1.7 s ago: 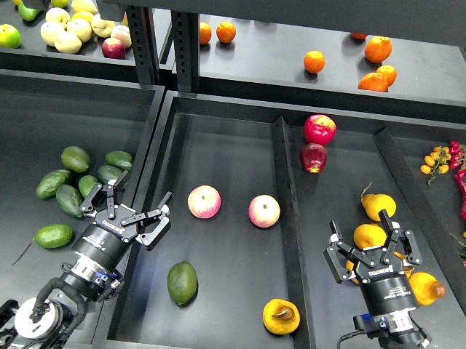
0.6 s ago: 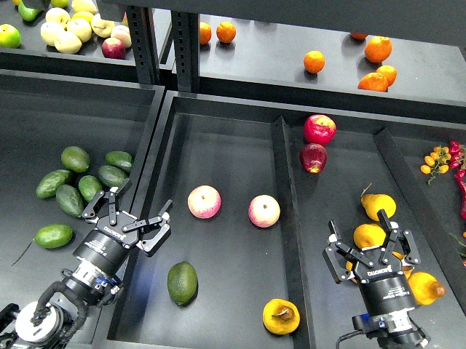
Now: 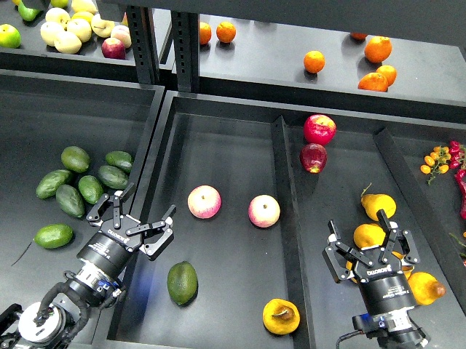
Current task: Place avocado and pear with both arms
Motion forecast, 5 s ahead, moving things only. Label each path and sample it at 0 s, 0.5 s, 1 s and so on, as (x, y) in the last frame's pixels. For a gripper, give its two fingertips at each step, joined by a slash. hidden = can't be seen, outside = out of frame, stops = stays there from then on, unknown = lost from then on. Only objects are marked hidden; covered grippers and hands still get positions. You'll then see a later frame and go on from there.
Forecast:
robot's left gripper: (141, 191)/(177, 213) (168, 187)/(194, 223) (198, 189)/(197, 234) (216, 187)/(191, 221) (179, 238)/(142, 252) (186, 245)/(150, 258) (182, 254)/(146, 267) (184, 262)/(149, 275) (187, 264)/(152, 278) (190, 270)/(158, 282) (180, 281)/(173, 284)
robot's right gripper: (376, 216)/(333, 224) (376, 208)/(332, 216) (381, 197)/(338, 204) (385, 181)/(344, 186) (390, 169)/(348, 174) stops

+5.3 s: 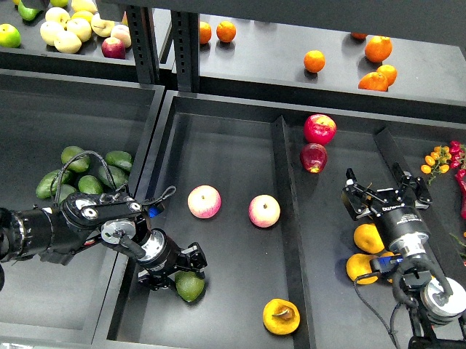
green avocado: (189, 284) (188, 225) (144, 196) (107, 182) (87, 216) (86, 219) (90, 222) stops
robot's left gripper: (185, 278)/(181, 281) (180, 207)/(175, 210) (124, 172)/(119, 176) (88, 192)/(82, 198) (83, 210)/(75, 219) (83, 213)/(70, 225) (89, 212)/(69, 231) (88, 209)/(65, 232) (97, 168)/(78, 199) (129, 123)/(138, 160) (153, 158)/(176, 187)
robot's right gripper: (391, 172)/(350, 176) (390, 171)/(349, 176) (387, 171)/(346, 176) (387, 171)/(346, 176) (387, 171)/(346, 176) (387, 171)/(346, 176) (387, 173)/(346, 177) (384, 173)/(344, 179) (383, 178)/(342, 183) (367, 195)/(328, 204) (359, 233)/(326, 261)

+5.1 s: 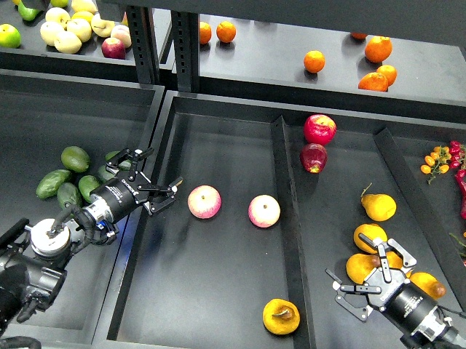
yellow pear: (281, 316) (281, 316) (281, 316) (281, 316) (281, 316) (281, 316) (280, 314) (278, 309) (272, 301) (290, 273) (351, 286)
robot's left gripper: (154, 158)/(178, 186) (146, 171)/(176, 196) (132, 162)/(165, 186) (130, 168)/(162, 192) (130, 169)/(162, 192) (128, 173)/(161, 196) (128, 174)/(161, 197) (128, 174)/(161, 197) stops
robot's right gripper: (360, 236)/(329, 265) (358, 256)/(340, 295) (338, 268)/(333, 312) (311, 278)/(313, 322) (301, 287)/(303, 328) (292, 287)/(292, 323) (286, 293)/(286, 320) (283, 299)/(283, 311) (278, 295)/(278, 305) (288, 268)/(288, 278) (354, 278)/(353, 288)

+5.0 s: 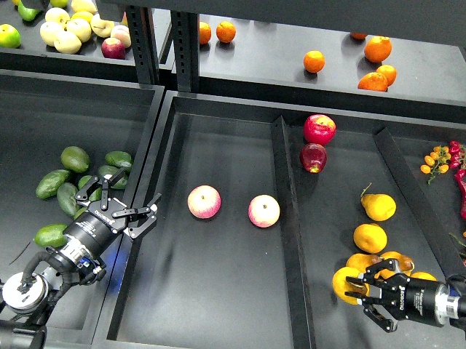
yellow pear: (350, 285) (361, 300) (368, 306) (373, 310) (369, 309) stops
robot's left gripper: (129, 177)/(161, 201) (129, 181)/(162, 205) (129, 182)/(161, 205) (129, 184)/(161, 207) (129, 184)/(161, 207) (128, 186)/(161, 209) (134, 190)/(165, 214) (147, 209)/(176, 234) (156, 218)/(184, 243) (159, 205)/(189, 228) (171, 178)/(202, 205)
robot's right gripper: (354, 277)/(353, 288) (372, 302)/(371, 312) (368, 303)/(367, 316) (372, 296)/(371, 324) (377, 257)/(373, 296) (377, 183)/(356, 219) (368, 169)/(332, 185) (355, 191)/(320, 199) (358, 202)/(322, 210) (327, 221)/(290, 238) (342, 212)/(302, 227)

